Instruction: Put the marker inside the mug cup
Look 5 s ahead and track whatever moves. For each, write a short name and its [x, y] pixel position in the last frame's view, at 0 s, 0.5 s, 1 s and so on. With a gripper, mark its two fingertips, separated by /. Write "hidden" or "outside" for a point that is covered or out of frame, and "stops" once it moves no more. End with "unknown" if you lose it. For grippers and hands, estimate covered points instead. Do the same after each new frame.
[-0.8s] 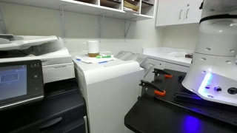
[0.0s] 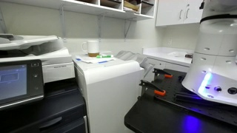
green marker: [105, 57] [105, 57] [105, 57] [105, 57] [105, 57] [105, 57] [105, 57] [104, 57] [104, 57] [103, 57] [101, 46]
gripper: [138, 4]/[131, 2] [127, 18]/[123, 20] [126, 25]/[124, 25] [121, 36]/[123, 35] [111, 43]/[112, 43] [109, 48]/[109, 48] [106, 56]/[106, 56] [104, 57]/[104, 58] [103, 58]/[102, 58] [102, 58]/[102, 58] [97, 50]/[97, 50]

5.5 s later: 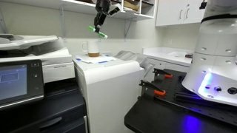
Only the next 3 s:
green marker: [98, 32] [95, 29] [88, 18] [88, 25] [87, 29] [88, 39] [93, 47]
gripper: [96, 33]/[97, 32] [94, 30]/[95, 30] [85, 17]/[86, 17] [87, 26]/[88, 25] [86, 28]/[87, 28] [87, 38]/[88, 38] [88, 33]/[90, 31]

